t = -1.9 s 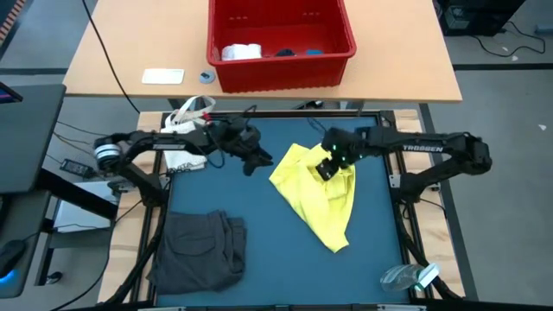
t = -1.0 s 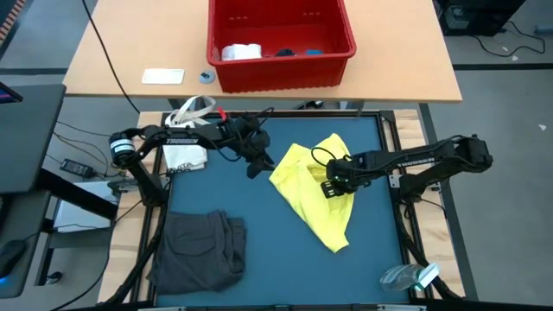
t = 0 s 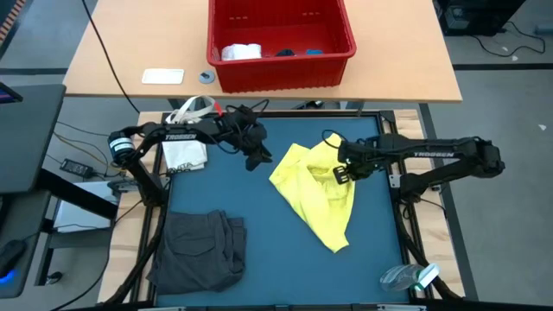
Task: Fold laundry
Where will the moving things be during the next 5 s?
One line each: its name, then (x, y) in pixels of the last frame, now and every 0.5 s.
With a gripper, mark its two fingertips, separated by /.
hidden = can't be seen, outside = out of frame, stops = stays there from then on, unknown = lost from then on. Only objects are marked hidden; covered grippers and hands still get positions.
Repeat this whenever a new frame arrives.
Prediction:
robot's right gripper: (350, 178)/(350, 178) (333, 188)/(337, 186) (333, 192)/(336, 190) (344, 189)/(344, 189) (372, 162)/(372, 162) (341, 193)/(344, 190) (342, 200)/(346, 197) (343, 198)/(345, 197) (352, 192)/(352, 192) (366, 176)/(366, 176) (397, 135)/(398, 135)

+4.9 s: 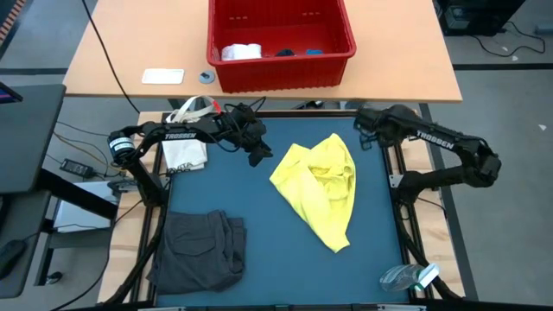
yellow t-shirt: (320, 187) (320, 187) (320, 187) (320, 187) (320, 187) (320, 187) (320, 187) (321, 191) (324, 201) (327, 211) (327, 211)
robot's left gripper: (271, 150)/(273, 155) (268, 151)/(271, 156) (265, 147)/(268, 152) (265, 148)/(268, 153) (274, 147)/(275, 152) (289, 159)/(289, 166) (285, 161)/(287, 167) (280, 164)/(283, 168) (302, 206)/(304, 213) (316, 212)/(319, 222) (315, 214)/(317, 221)
robot's right gripper: (389, 140)/(389, 140) (409, 135)/(414, 136) (411, 141)/(424, 142) (405, 139)/(417, 141) (349, 141)/(359, 142) (321, 186)/(330, 183) (314, 205)/(317, 202) (324, 251)/(323, 250) (338, 262)/(338, 249) (342, 233)/(348, 221) (337, 226)/(344, 215)

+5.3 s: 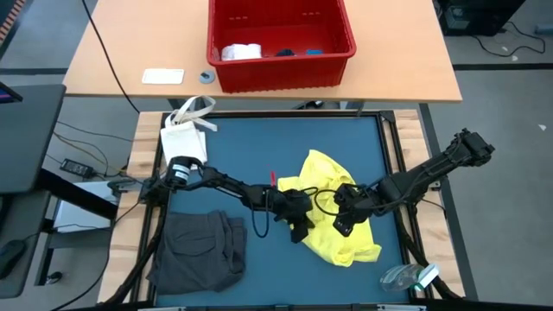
yellow t-shirt: (327, 211) (312, 233) (309, 239) (309, 240) (309, 241) (302, 229) (295, 217) (289, 207) (295, 205) (305, 202) (305, 202)
robot's left gripper: (314, 227)/(314, 228) (263, 268)/(263, 268) (270, 227)/(271, 232) (298, 197)/(299, 204) (295, 154)/(295, 154) (273, 138)/(273, 140) (258, 140)/(258, 143) (252, 144)/(253, 147) (262, 181)/(261, 184) (250, 166)/(252, 169) (266, 159)/(267, 164)
robot's right gripper: (337, 220)/(344, 210) (339, 222)/(345, 213) (330, 207)/(336, 198) (332, 200)/(337, 190) (354, 184)/(355, 183) (313, 197)/(318, 190) (294, 175)/(295, 173) (288, 177)/(290, 172) (302, 209)/(307, 204) (346, 178)/(352, 172) (298, 181)/(305, 178)

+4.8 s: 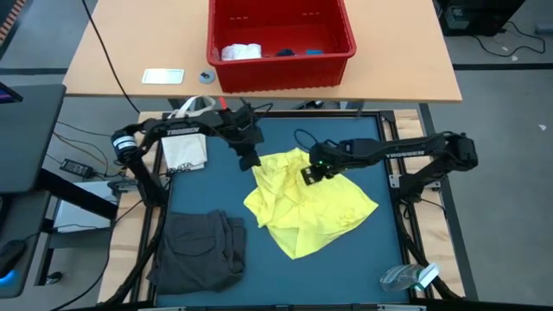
yellow t-shirt: (305, 202) (305, 202) (306, 203) (310, 211) (307, 213) (306, 213) (306, 213) (304, 210) (294, 191) (290, 175) (290, 172)
robot's left gripper: (260, 161)/(261, 164) (272, 162)/(273, 172) (260, 181)/(261, 183) (252, 199)/(252, 199) (252, 184)/(252, 184) (260, 181)/(265, 190) (268, 192)/(269, 202) (255, 178)/(255, 178) (225, 132)/(225, 132) (216, 122)/(216, 122) (210, 100)/(213, 102)
robot's right gripper: (309, 176)/(315, 174) (296, 194)/(302, 191) (341, 189)/(341, 189) (354, 178)/(354, 178) (355, 184)/(355, 183) (353, 182)/(354, 182) (353, 187)/(353, 187) (367, 192)/(367, 191) (368, 154)/(368, 153) (373, 127)/(374, 127) (354, 88)/(359, 86)

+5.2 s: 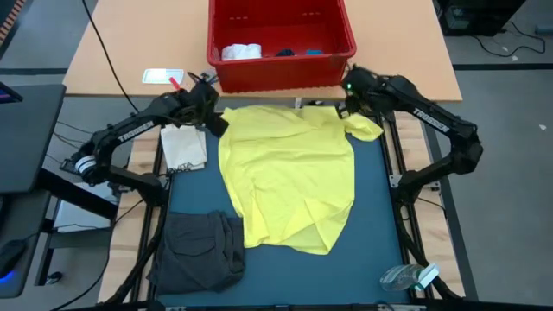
yellow t-shirt: (290, 174) (290, 174) (290, 174) (295, 177) (308, 182) (311, 183) (311, 183) (311, 183) (307, 187) (301, 193) (296, 198)
robot's left gripper: (208, 114)/(214, 119) (240, 164)/(243, 174) (256, 207)/(259, 217) (261, 228)/(264, 238) (267, 247)/(269, 258) (260, 212)/(263, 222) (247, 168)/(248, 177) (262, 155)/(256, 163) (252, 159)/(246, 165) (220, 197)/(220, 198) (238, 211)/(237, 213)
robot's right gripper: (352, 104)/(361, 99) (328, 178)/(333, 170) (314, 203)/(318, 195) (330, 221)/(330, 220) (360, 231)/(361, 229) (328, 225)/(333, 222) (291, 233)/(295, 231) (284, 245)/(289, 241) (284, 255)/(290, 252) (323, 296)/(323, 296) (330, 298)/(332, 295)

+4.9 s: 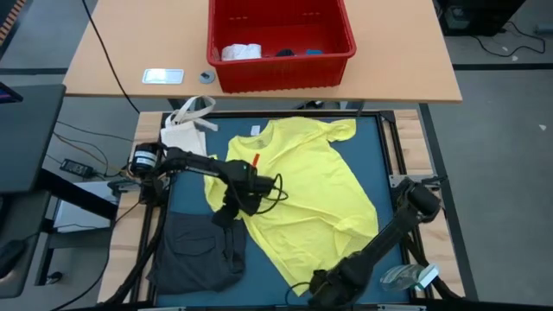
yellow t-shirt: (296, 198) (296, 199) (296, 199) (302, 203) (302, 204) (302, 204) (302, 204) (303, 203) (303, 198) (309, 179) (286, 165)
robot's left gripper: (231, 216)/(230, 217) (255, 179)/(254, 181) (249, 162)/(249, 164) (232, 158)/(232, 158) (227, 153)/(227, 153) (211, 187)/(210, 189) (228, 184)/(221, 193) (231, 184)/(227, 188) (221, 176)/(221, 176) (214, 131)/(214, 131) (185, 119)/(185, 119)
robot's right gripper: outside/(338, 309) (336, 232)/(337, 232) (332, 230)/(333, 230) (354, 242)/(354, 241) (351, 240)/(353, 238) (318, 272)/(321, 268) (306, 288)/(311, 279) (299, 281)/(306, 271) (329, 264)/(329, 264) (354, 219)/(354, 219) (355, 179)/(355, 179)

